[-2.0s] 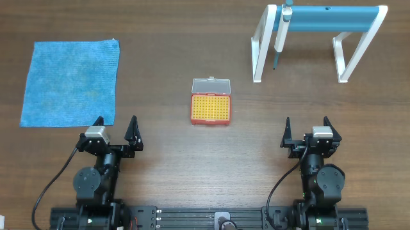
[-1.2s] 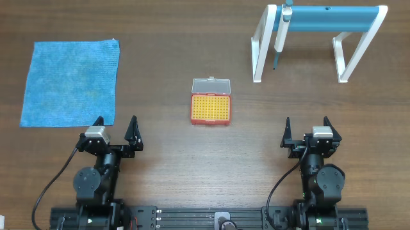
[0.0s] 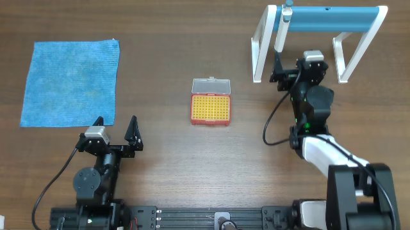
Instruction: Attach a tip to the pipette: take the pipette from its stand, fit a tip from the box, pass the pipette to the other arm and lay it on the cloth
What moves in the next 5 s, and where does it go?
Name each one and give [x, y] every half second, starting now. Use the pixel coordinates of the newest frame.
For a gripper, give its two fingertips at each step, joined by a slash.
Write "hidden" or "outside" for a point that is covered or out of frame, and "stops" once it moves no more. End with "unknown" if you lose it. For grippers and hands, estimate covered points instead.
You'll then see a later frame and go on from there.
white and blue pipette: [283, 32] [283, 32] [283, 32] [283, 32] [295, 32] [299, 27] [261, 48] [224, 68] [205, 76] [203, 77] [202, 78]
robot's right gripper: [277, 51]/[308, 50] [273, 40]/[303, 38] [274, 37]/[305, 36] [275, 34]/[306, 33] [288, 32]/[292, 32] [291, 27]/[296, 26] [229, 74]/[232, 71] [194, 81]/[197, 78] [196, 78]/[199, 75] [194, 81]/[197, 78] [194, 81]/[196, 79]

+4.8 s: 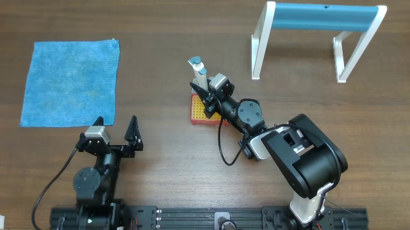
white and blue pipette: [202, 78] [202, 78] [202, 79] [201, 78] [201, 71] [195, 73] [189, 82] [186, 88] [184, 92] [184, 91] [158, 94]
yellow pipette tip: hidden hidden hidden hidden hidden [211, 125] [206, 133] [197, 148] [196, 155] [197, 155] [189, 137]
robot's left gripper: [102, 114]/[132, 114] [102, 114]/[132, 114] [102, 114]/[132, 114] [102, 114]/[132, 114] [102, 114]/[132, 114] [102, 114]/[132, 114] [124, 112]/[141, 117] [161, 113]/[157, 110] [187, 74]/[183, 83] [188, 80]/[188, 81] [155, 84]/[156, 81]
robot's right gripper: [194, 81]/[197, 79] [194, 82]/[196, 79] [194, 83]/[197, 80] [194, 82]/[197, 79] [193, 72]/[196, 69] [184, 77]/[187, 74] [175, 100]/[178, 97] [174, 99]/[176, 98] [171, 106]/[173, 105] [168, 110]/[176, 103] [215, 102]/[231, 106]

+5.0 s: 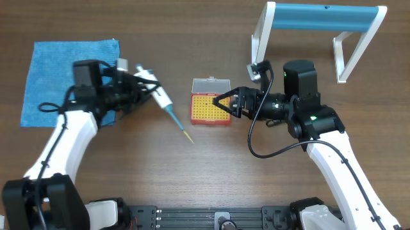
white and blue pipette: [158, 94] [96, 72] [66, 65] [70, 73] [68, 74] stops
yellow pipette tip: [189, 137] hidden hidden hidden hidden hidden hidden [67, 115] hidden hidden hidden
robot's left gripper: [155, 84]/[156, 81] [44, 43]/[48, 41] [61, 52]/[66, 52] [69, 60]/[73, 60] [61, 63]/[87, 60] [74, 33]/[99, 21] [72, 16]/[101, 5] [88, 8]/[120, 3] [97, 90]/[130, 88] [87, 111]/[123, 112] [80, 102]/[119, 105]
robot's right gripper: [215, 102]/[231, 106] [228, 95]/[252, 103] [209, 106]/[233, 118] [209, 106]/[233, 119] [218, 94]/[243, 106] [277, 124]/[305, 128] [278, 143]/[309, 150] [321, 131]/[344, 140] [312, 151]/[336, 164] [307, 164]/[332, 179] [307, 164]/[332, 180]

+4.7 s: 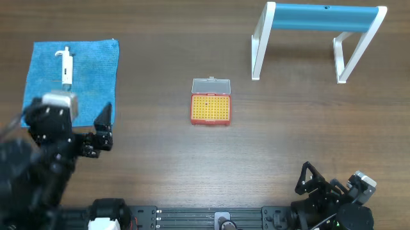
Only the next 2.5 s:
robot's left gripper: [64, 92]/[107, 98] [92, 107]/[127, 110] [101, 113]/[133, 116] stops
robot's right gripper: [307, 164]/[332, 179] [307, 164]/[332, 180] [307, 164]/[332, 180] [324, 127]/[350, 141] [292, 117]/[325, 119] [290, 117]/[323, 119]

